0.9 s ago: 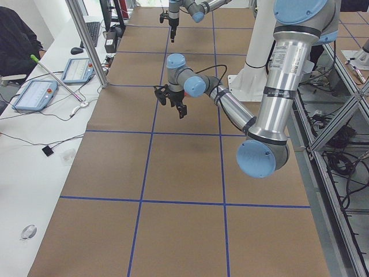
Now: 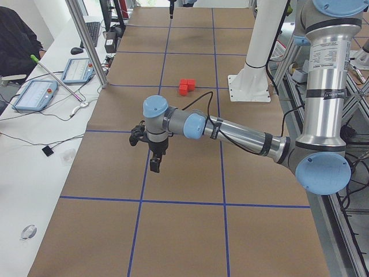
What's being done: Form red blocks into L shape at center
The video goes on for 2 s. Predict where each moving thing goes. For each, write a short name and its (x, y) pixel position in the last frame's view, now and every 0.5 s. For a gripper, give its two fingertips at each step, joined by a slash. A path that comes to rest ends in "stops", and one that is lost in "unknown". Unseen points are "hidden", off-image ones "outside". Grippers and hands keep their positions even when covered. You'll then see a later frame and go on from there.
robot's left gripper: (157, 171)/(163, 155) (155, 182)/(161, 163) stops
robot's right gripper: (172, 20)/(172, 15) (173, 15)/(173, 10) (175, 14)/(174, 8) stops

